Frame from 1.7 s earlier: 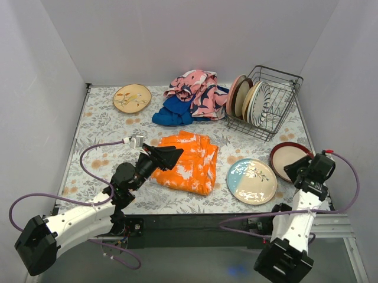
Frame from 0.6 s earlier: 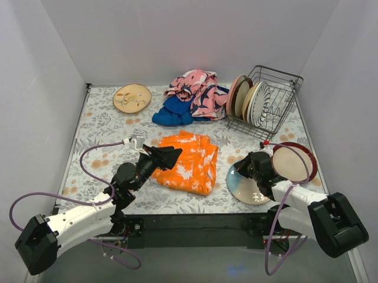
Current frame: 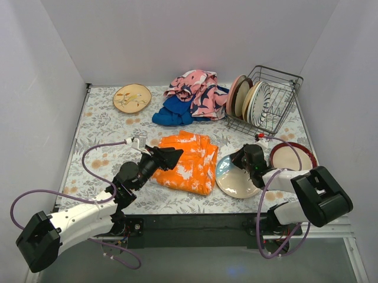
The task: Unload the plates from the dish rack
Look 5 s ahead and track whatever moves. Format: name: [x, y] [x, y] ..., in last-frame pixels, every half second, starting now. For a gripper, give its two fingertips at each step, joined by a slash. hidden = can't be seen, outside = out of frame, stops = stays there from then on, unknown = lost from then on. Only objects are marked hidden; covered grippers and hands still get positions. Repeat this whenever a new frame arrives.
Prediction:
robot's right gripper: [231, 155]/[231, 155] [239, 122]/[246, 123] [256, 105]/[263, 106] [252, 107]/[259, 108] [252, 109]/[257, 109] [253, 109]/[257, 109] [259, 111]/[263, 112] [259, 111]/[263, 113] [259, 113]/[261, 113] stops

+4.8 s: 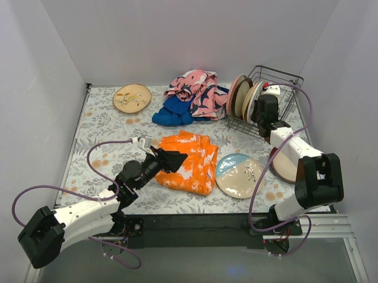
white plate with navy stripes: [262, 103] [266, 99] [269, 94] [267, 89] [244, 88] [201, 118] [193, 124] [185, 130] [168, 125] [130, 117] [117, 129]
robot's left gripper: [179, 152]/[187, 154] [179, 152]/[187, 154] [179, 151]/[187, 153] [180, 151]/[187, 152] [171, 133]/[179, 127] [156, 122]/[163, 114] [160, 130]/[165, 125] [164, 133]/[165, 132] [157, 131]/[157, 129] [115, 124]/[116, 122] [109, 142]/[109, 140]
robot's right gripper: [258, 112]/[260, 112] [257, 107]/[259, 107] [270, 107]/[272, 106] [266, 106]/[268, 105] [244, 100]/[246, 98] [208, 133]/[208, 132] [199, 136]/[199, 135] [192, 141]/[192, 140] [189, 149]/[194, 135] [188, 155]/[205, 138] [198, 162]/[216, 147]

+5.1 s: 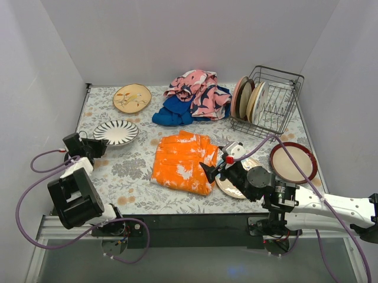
robot's left gripper: [107, 142]/[107, 140] [105, 144]/[105, 140] [101, 155]/[102, 145] [97, 158]/[99, 142] [158, 132]/[168, 123] [182, 153]/[194, 151] [177, 147]/[189, 146] stops
robot's right gripper: [199, 162]/[217, 147] [202, 161]/[220, 147] [203, 159]/[222, 146] [206, 157]/[227, 147] [228, 136]/[249, 133] [257, 106]/[267, 107] [253, 109]/[260, 109] [255, 109]/[260, 109] [256, 112]/[262, 112] [255, 113]/[257, 113] [256, 109]/[258, 110]

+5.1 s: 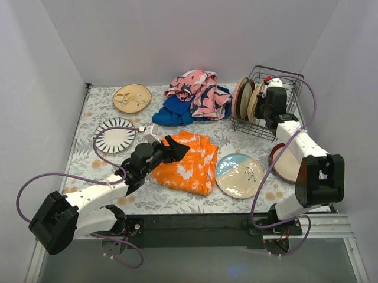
white watermelon-pattern plate: [263, 100] [265, 98] [266, 96] [265, 89] [258, 81] [233, 91] [192, 123] [184, 125] [179, 129] [173, 128] [129, 120]
robot's left gripper: [177, 148]/[188, 146] [177, 148]/[189, 146] [177, 148]/[189, 146] [177, 148]/[189, 146] [176, 150]/[188, 147] [151, 115]/[159, 105] [155, 119]/[161, 110] [157, 127]/[162, 122] [160, 130]/[161, 129] [157, 132]/[158, 130] [111, 128]/[111, 125]
robot's right gripper: [257, 109]/[258, 109] [257, 106]/[259, 106] [259, 106]/[261, 106] [266, 103]/[268, 102] [261, 95]/[263, 95] [230, 99]/[232, 98] [198, 136]/[198, 135] [190, 139]/[190, 138] [184, 143]/[183, 142] [183, 150]/[184, 137] [179, 161]/[193, 143]

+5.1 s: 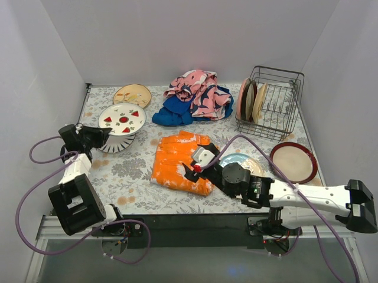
white watermelon-pattern plate: [122, 119] [119, 126] [117, 130] [116, 132] stops
robot's left gripper: [110, 130]/[111, 128] [104, 134]/[105, 131] [106, 140]/[106, 137] [103, 142]/[104, 137] [100, 151]/[102, 139] [96, 149]/[98, 136] [129, 127]/[135, 117] [175, 138]/[183, 133] [204, 127]/[211, 124] [225, 122]/[232, 121] [230, 123]/[236, 122]
robot's right gripper: [182, 163]/[196, 145] [201, 158]/[219, 143] [206, 158]/[223, 145] [205, 158]/[223, 145] [207, 157]/[224, 144] [209, 154]/[228, 144] [219, 145]/[239, 140] [258, 130]/[276, 133] [284, 126]/[299, 133] [282, 124]/[292, 129] [289, 129]/[289, 129]

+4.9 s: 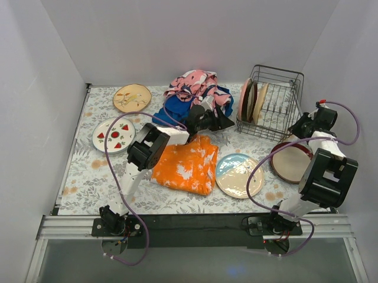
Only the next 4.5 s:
robot's left gripper: [227, 125]/[234, 123] [232, 123]/[238, 122] [231, 123]/[237, 121] [226, 122]/[234, 120] [211, 104]/[221, 101] [196, 120]/[207, 117] [201, 123]/[210, 121] [215, 129]/[223, 127] [227, 117]/[234, 116] [234, 118]/[237, 117]
robot's right gripper: [288, 128]/[289, 129] [288, 125]/[288, 125] [283, 129]/[283, 129] [282, 129]/[282, 129] [280, 122]/[287, 129] [281, 124]/[286, 129] [285, 131]/[285, 131] stops

